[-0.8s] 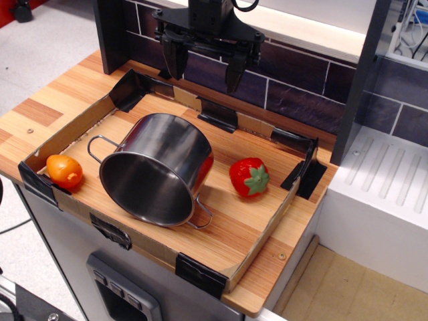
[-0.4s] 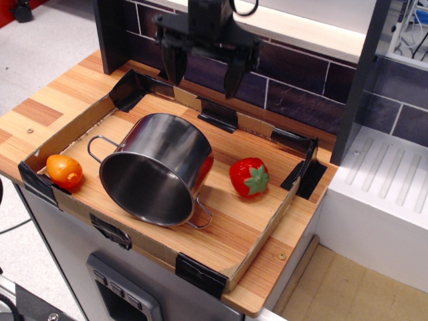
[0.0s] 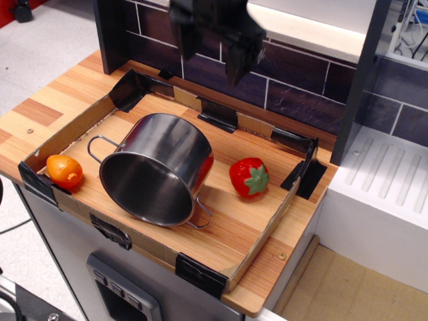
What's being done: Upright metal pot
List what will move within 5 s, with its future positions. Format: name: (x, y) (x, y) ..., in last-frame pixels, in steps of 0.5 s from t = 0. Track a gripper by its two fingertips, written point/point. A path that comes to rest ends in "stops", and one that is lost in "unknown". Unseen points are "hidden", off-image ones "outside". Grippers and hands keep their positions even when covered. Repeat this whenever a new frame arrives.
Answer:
stainless steel pot: (157, 170) (157, 170) (157, 170) (157, 170) (157, 170) (157, 170) (157, 170) (163, 174) (145, 160) (141, 149) (141, 162)
black robot gripper: (187, 61)/(233, 85) (168, 72)/(188, 103) (150, 83)/(143, 121) (141, 106)/(125, 155) (142, 128)/(132, 191) (148, 134)/(137, 190) (150, 149)/(144, 173) (151, 142)/(145, 157) (126, 124)/(121, 134) (118, 113)/(113, 122) (120, 127)/(116, 136)

